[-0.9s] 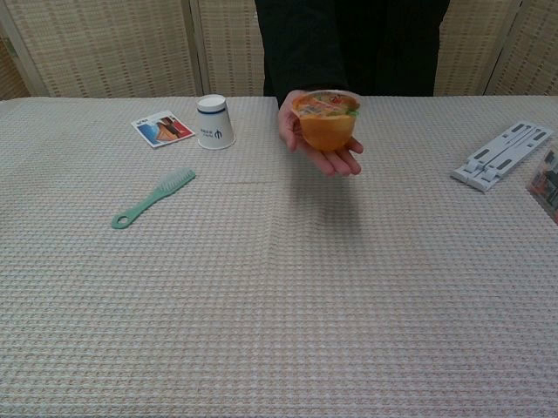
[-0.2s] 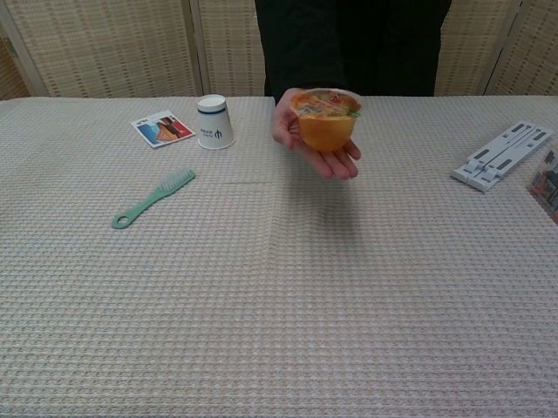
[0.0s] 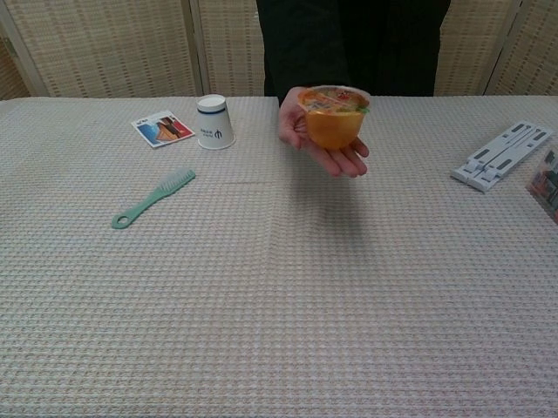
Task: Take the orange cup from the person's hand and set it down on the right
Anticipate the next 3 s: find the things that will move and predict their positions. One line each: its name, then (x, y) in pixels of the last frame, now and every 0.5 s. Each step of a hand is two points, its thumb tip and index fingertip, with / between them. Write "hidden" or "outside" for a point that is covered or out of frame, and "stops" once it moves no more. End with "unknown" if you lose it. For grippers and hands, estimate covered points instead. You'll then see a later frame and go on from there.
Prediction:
orange jelly cup: (334, 116) (337, 116) (336, 111) (355, 111) (441, 111) (445, 157) (422, 177)
human hand: (297, 145)/(337, 173) (298, 145)/(340, 175) (296, 144)/(340, 170) (291, 144)/(335, 171) (290, 145)/(333, 170) (286, 143)/(326, 168) (283, 141)/(321, 166)
five-fingered robot hand: outside (411, 137)/(353, 33) (323, 145)/(276, 64) (324, 118)/(303, 96) (411, 120)/(395, 104) (418, 166)/(401, 151) (418, 189)/(385, 138)

